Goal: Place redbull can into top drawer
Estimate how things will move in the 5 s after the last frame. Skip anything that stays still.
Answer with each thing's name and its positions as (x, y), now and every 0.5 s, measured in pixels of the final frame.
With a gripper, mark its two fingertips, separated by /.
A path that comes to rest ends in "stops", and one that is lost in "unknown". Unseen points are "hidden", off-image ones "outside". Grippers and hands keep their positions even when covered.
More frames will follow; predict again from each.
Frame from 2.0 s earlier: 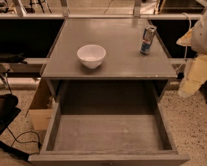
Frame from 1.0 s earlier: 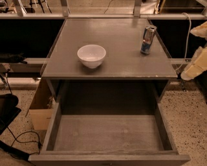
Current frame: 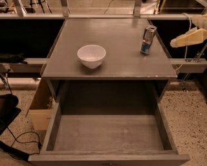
blue and silver Red Bull can: (148, 40) (148, 40) (148, 40) (148, 40) (148, 40) (146, 41) (140, 42) (142, 41) (147, 39) (152, 37) (157, 42)
robot gripper: (172, 44)/(192, 19) (169, 42)/(189, 18) (162, 43)/(182, 21) (153, 43)/(172, 25) (146, 40)/(162, 26) (140, 39)/(152, 28) (136, 41)/(141, 35) (137, 41)/(142, 35) (142, 39)/(147, 33) (147, 37)/(152, 31) (150, 42)/(156, 35)

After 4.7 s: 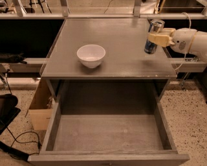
blue and silver Red Bull can: (154, 37) (158, 44) (151, 62) (141, 77) (137, 80) (125, 86) (108, 97) (94, 109) (88, 119) (89, 123) (89, 123)
robot gripper: (148, 37)/(153, 31) (151, 45)/(157, 38) (144, 63)/(150, 54) (134, 79)/(141, 70) (130, 82)/(136, 72) (118, 88)/(124, 79) (102, 100)/(106, 90) (90, 114)/(92, 102) (84, 124)/(87, 112) (84, 128)/(87, 115) (84, 128)/(87, 116)

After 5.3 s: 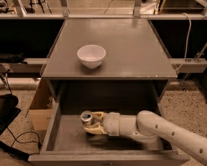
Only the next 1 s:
robot gripper: (84, 128)/(87, 116) (84, 133)/(89, 111) (88, 137)/(95, 97)

